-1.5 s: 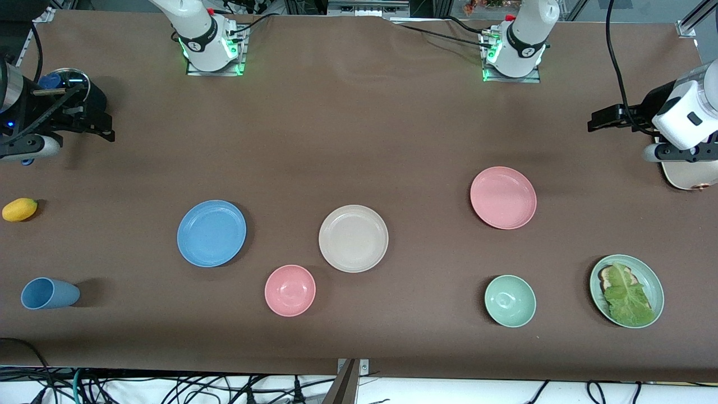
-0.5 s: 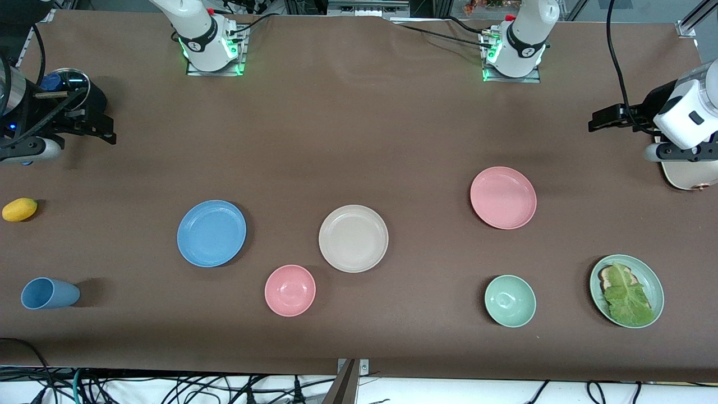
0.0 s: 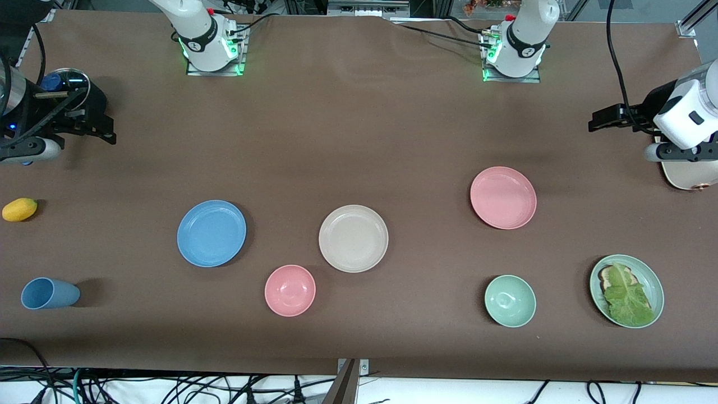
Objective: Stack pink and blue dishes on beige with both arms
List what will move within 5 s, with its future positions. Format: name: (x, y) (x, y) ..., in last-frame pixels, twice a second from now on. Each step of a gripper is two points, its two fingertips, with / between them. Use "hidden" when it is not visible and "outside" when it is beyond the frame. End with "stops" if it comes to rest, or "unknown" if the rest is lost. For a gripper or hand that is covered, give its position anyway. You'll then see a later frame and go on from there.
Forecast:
robot's left gripper: (591, 127)/(631, 127) (591, 127)/(631, 127) (590, 126)/(630, 127) (583, 131)/(622, 132) (565, 168)/(599, 167) (564, 200)/(593, 198) (550, 213)/(576, 212) (530, 216)/(553, 217) (526, 218)/(547, 222) (527, 219)/(540, 221) (533, 220)/(534, 220)

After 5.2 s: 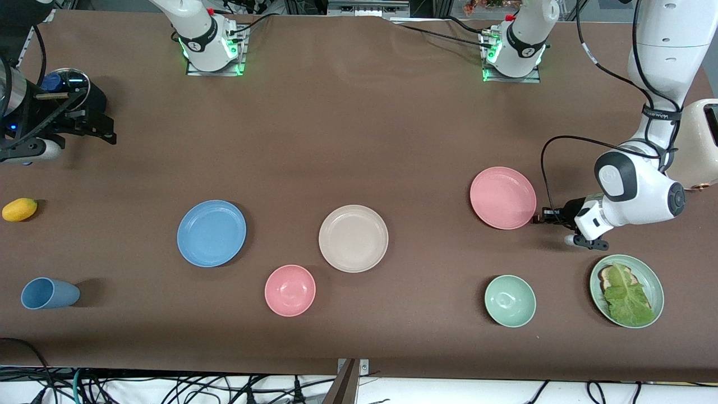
robot's left gripper: (534, 220)/(535, 220) (532, 220)/(532, 220) (531, 222)/(534, 222) (526, 221)/(541, 225) (523, 220)/(539, 224) (519, 219)/(537, 220) (520, 214)/(543, 215) (512, 210)/(538, 210) (515, 206)/(544, 207) (516, 198)/(551, 198) (534, 187)/(573, 187)
robot's right gripper: (66, 144)/(112, 140) (63, 148)/(109, 144) (56, 151)/(102, 149) (89, 184)/(131, 181) (113, 211)/(152, 209) (143, 232)/(177, 229) (155, 232)/(187, 230) stops

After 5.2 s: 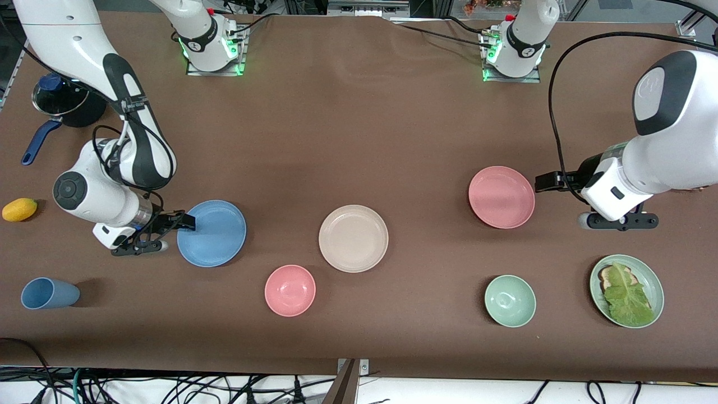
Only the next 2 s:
robot's left gripper: (538, 187)/(576, 187) (549, 178)/(589, 179) (553, 174)/(593, 175) (590, 158)/(632, 157) (601, 154)/(644, 152)
robot's right gripper: (163, 231)/(192, 228) (166, 232)/(195, 229) (165, 232)/(195, 228) (121, 200)/(156, 194) (52, 162)/(97, 156)

